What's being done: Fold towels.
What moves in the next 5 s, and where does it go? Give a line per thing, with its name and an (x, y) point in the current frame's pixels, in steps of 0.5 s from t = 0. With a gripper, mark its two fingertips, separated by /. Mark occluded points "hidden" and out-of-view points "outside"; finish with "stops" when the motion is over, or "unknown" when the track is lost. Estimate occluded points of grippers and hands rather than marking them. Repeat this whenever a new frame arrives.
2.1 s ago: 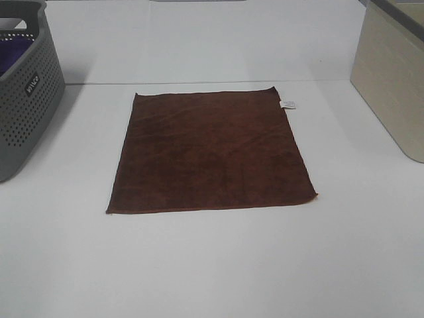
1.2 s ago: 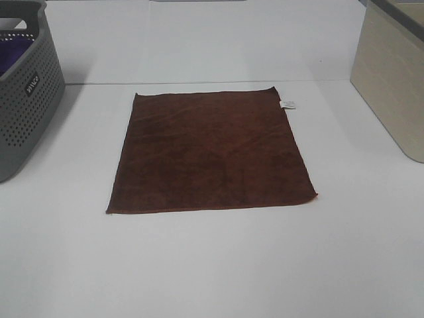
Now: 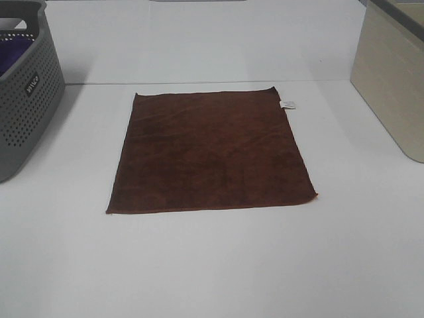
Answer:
left gripper: outside outside outside outside outside outside outside outside (77, 160)/(38, 185) (110, 167)/(77, 194) (134, 176)/(109, 199)
right gripper: outside outside outside outside outside outside outside outside (317, 144)/(361, 158) (310, 148)/(345, 166) (296, 157)/(324, 174)

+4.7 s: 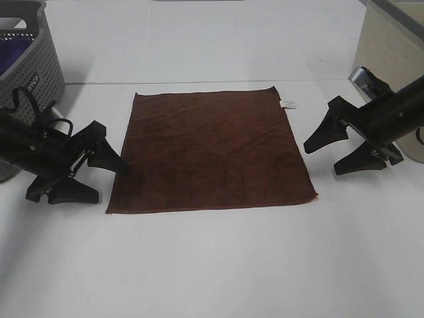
brown towel: (209, 153) (211, 152) (211, 152) (209, 156) (207, 162) (205, 165) (205, 158) (205, 150) (205, 145) stops
left gripper: (128, 171)/(98, 198) (139, 181)/(118, 199) (141, 191)/(131, 201) (132, 199)/(129, 205) (127, 192)/(124, 197) (125, 182)/(121, 187) (133, 161)/(124, 168) (140, 140)/(127, 148) (144, 129)/(124, 139) (140, 134)/(111, 147) (137, 139)/(99, 154)
right gripper: (306, 150)/(336, 171) (288, 163)/(314, 178) (282, 174)/(298, 181) (293, 179)/(297, 184) (293, 176)/(296, 180) (290, 169)/(295, 174) (280, 151)/(290, 157) (270, 133)/(286, 140) (267, 121)/(288, 130) (273, 119)/(302, 129) (279, 118)/(316, 128)

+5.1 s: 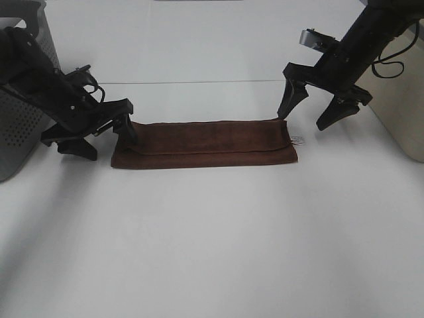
brown towel: (205, 145) (191, 144) (178, 143) (174, 141) (187, 138) (194, 141) stops
left gripper: (136, 140)/(96, 156) (123, 131)/(97, 142) (110, 122)/(97, 128) (124, 102)/(119, 105) (185, 81)/(180, 85) (222, 102)/(207, 110) (229, 85)/(192, 105) (208, 80)/(171, 97) (188, 74)/(150, 89) (178, 72)/(138, 85) outside
right gripper: (281, 117)/(320, 128) (280, 116)/(319, 127) (279, 115)/(318, 126) (278, 114)/(317, 126) (276, 113)/(314, 125) (269, 108)/(306, 123) (254, 103)/(288, 122) (230, 107)/(259, 129) (205, 112)/(230, 136) (213, 99)/(241, 123) (259, 68)/(299, 86)

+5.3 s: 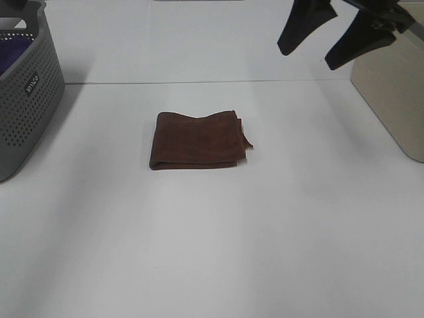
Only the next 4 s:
right gripper: (283, 52)/(330, 66) (375, 144)/(423, 148) outside outside outside outside outside outside outside

